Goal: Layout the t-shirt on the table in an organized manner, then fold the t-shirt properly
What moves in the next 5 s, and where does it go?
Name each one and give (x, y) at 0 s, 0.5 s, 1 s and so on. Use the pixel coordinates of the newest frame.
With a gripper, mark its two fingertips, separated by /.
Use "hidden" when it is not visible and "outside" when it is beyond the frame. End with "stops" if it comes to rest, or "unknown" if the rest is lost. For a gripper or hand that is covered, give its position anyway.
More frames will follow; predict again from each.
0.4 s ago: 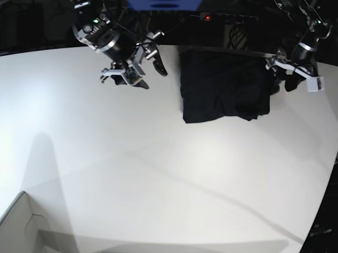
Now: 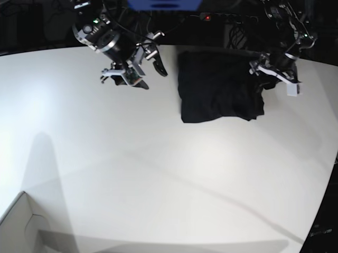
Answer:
black folded t-shirt: (221, 86) (218, 89) (215, 91) (206, 93) (172, 99) (139, 105) (132, 107) (132, 107) (133, 108) (133, 108) (139, 107)
robot's left gripper: (265, 89)/(250, 91) (258, 91)/(243, 94) (248, 99)/(245, 99) (225, 121)/(221, 120) (159, 131)/(157, 127) (124, 137)/(123, 132) (129, 141)/(127, 131) (119, 169)/(115, 153) (220, 194)/(208, 186) (283, 122)/(271, 121) (305, 77)/(294, 78)
robot's right gripper: (165, 73)/(150, 85) (165, 73)/(150, 84) (151, 81)/(134, 92) (87, 94)/(70, 98) (50, 83)/(33, 83) (46, 70)/(29, 69) (46, 68)/(29, 68) (46, 68)/(30, 68) (55, 80)/(39, 81) (74, 86)/(60, 90) (110, 79)/(95, 84)

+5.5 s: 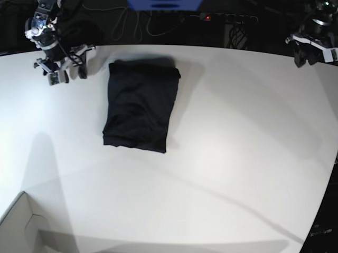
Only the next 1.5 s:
robot's left gripper: (307, 62)/(296, 63) (279, 24)/(279, 24) (254, 25)/(254, 25) (229, 22)/(229, 22)
robot's right gripper: (83, 76)/(68, 79) (29, 41)/(29, 41) (89, 6)/(89, 6) outside

